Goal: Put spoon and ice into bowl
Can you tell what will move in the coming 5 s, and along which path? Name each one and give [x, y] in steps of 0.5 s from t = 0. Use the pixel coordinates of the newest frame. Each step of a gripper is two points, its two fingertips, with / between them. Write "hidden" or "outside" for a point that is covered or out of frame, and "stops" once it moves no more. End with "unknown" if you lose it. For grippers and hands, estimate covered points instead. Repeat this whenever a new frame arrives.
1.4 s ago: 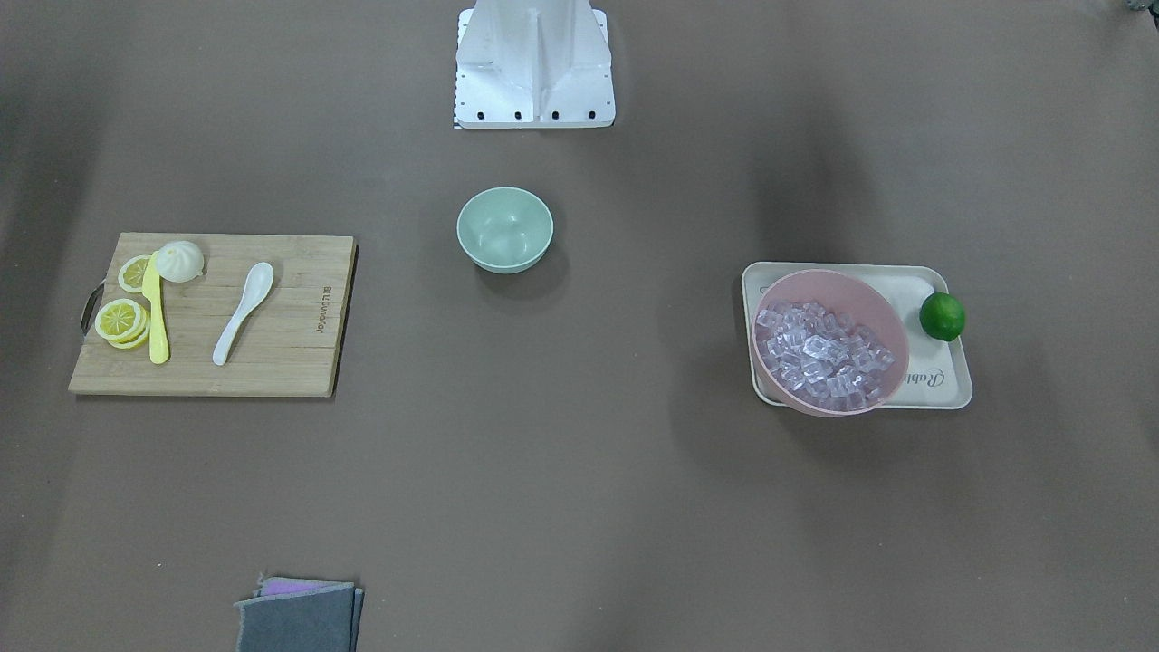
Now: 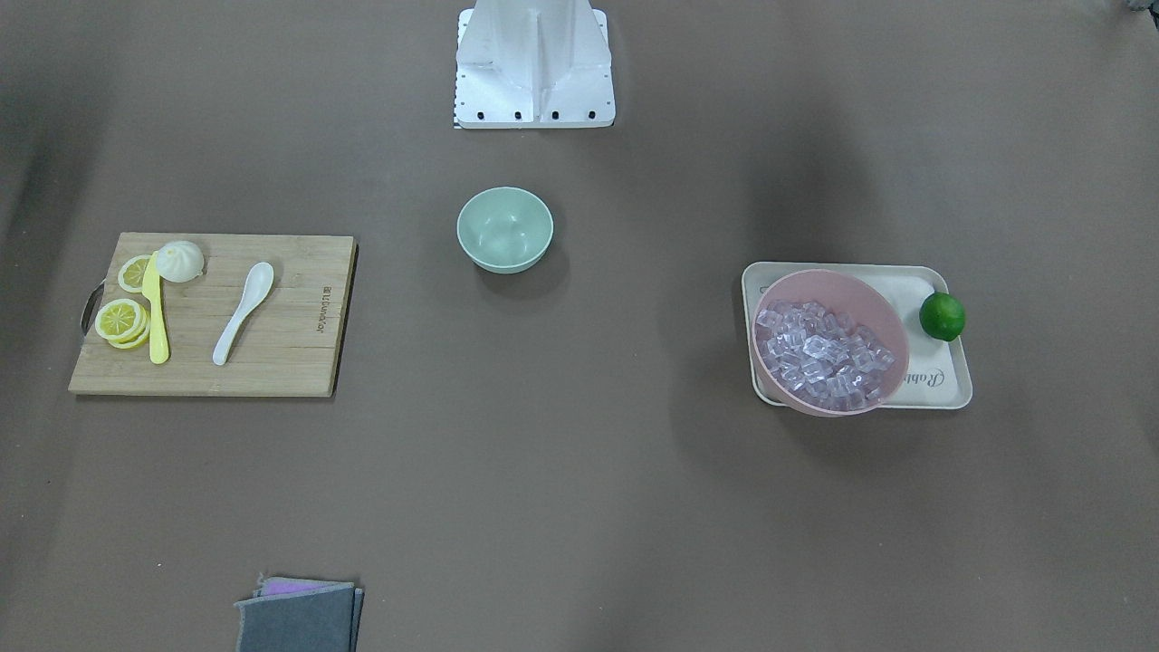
robot's left gripper: outside outside outside outside/[1104, 271] [986, 321]/[920, 288] [886, 336]/[824, 309] [864, 339]/[807, 316] [857, 348]/[807, 328] [847, 354]/[802, 335] [834, 356]/[801, 343] [819, 350]/[802, 343]
robot's right gripper: outside outside outside outside [89, 281]/[8, 305] [146, 293]/[67, 314] [152, 294]/[74, 314] stops

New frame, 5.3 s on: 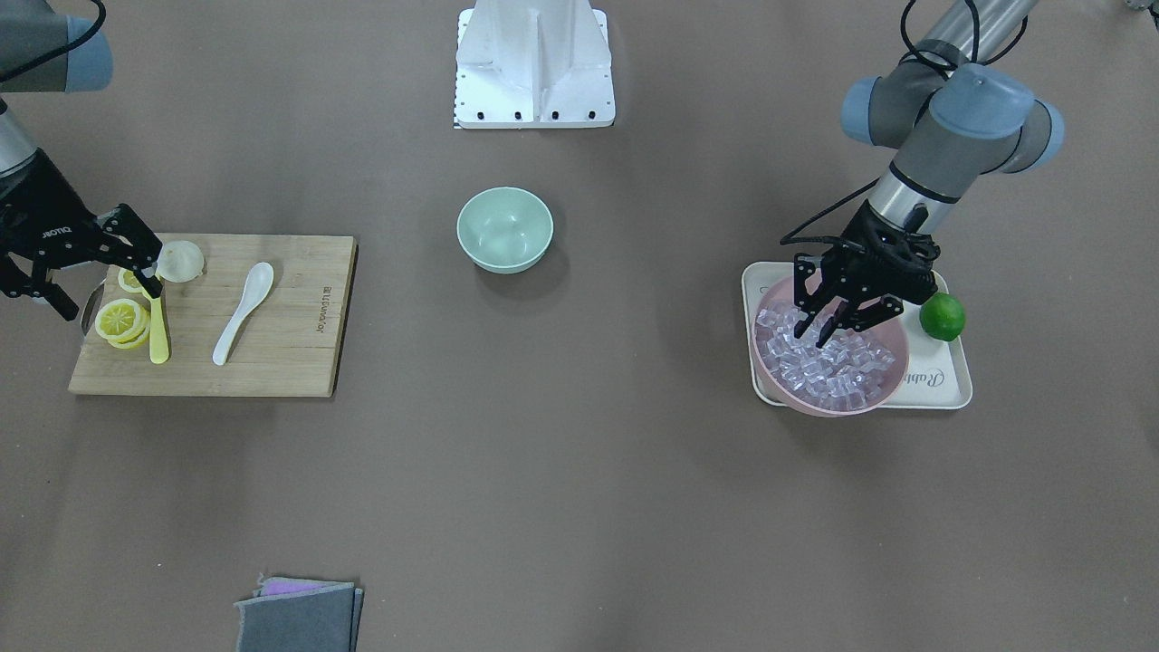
clear ice cube: [809, 340] [697, 283] [605, 241] [568, 243] [530, 244] [518, 244] stops
robot's left gripper: [807, 332]/[790, 324] [726, 284]/[711, 275] [584, 236]/[570, 226] [526, 229]/[512, 220] [529, 230]/[493, 208] [536, 212]/[482, 177] [666, 238]/[601, 221] [996, 291]/[919, 270] outside outside outside
robot's right gripper: [157, 296]/[78, 317] [155, 298]/[75, 318] [154, 301]/[73, 321] [158, 302]/[77, 322] [162, 302]/[82, 322] [164, 308]/[84, 326] [173, 315]/[96, 327] [204, 319]/[133, 324] [235, 322]/[173, 317] [252, 327]/[195, 320] [261, 333]/[232, 330]

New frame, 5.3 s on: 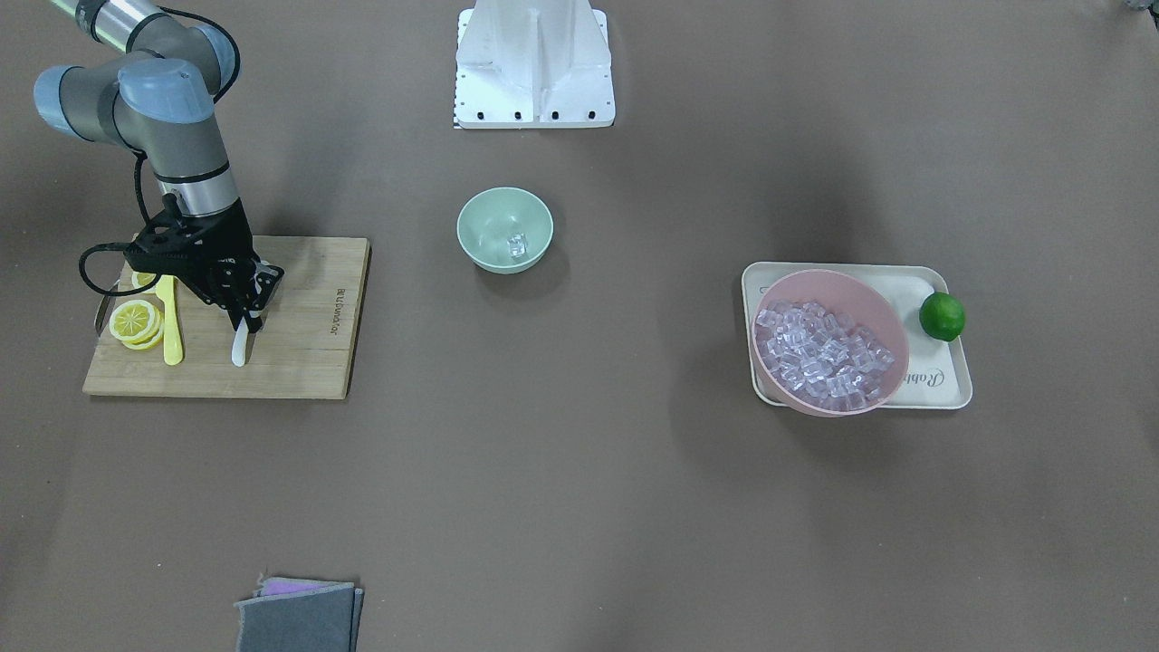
white spoon: [248, 317] [281, 311] [367, 270] [445, 234] [474, 241] [491, 245] stops
robot's right gripper: [257, 332]/[246, 331] [285, 327]/[273, 326] [363, 294]/[352, 291] [456, 243]/[445, 241] [491, 225]/[480, 223] [499, 234]/[465, 226] [503, 242]/[442, 228] [481, 262]/[417, 247] [450, 281]/[380, 268] [254, 328]/[168, 330] outside

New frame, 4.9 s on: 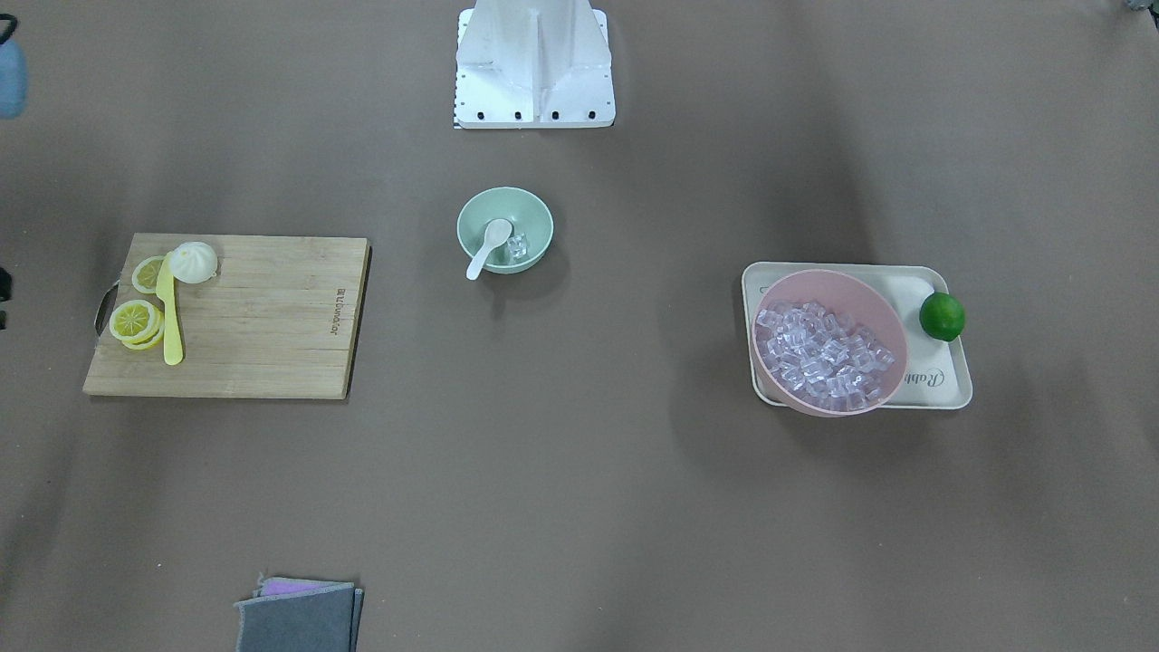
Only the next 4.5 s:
robot's right gripper: [7, 324]/outside outside outside outside outside outside outside outside outside outside

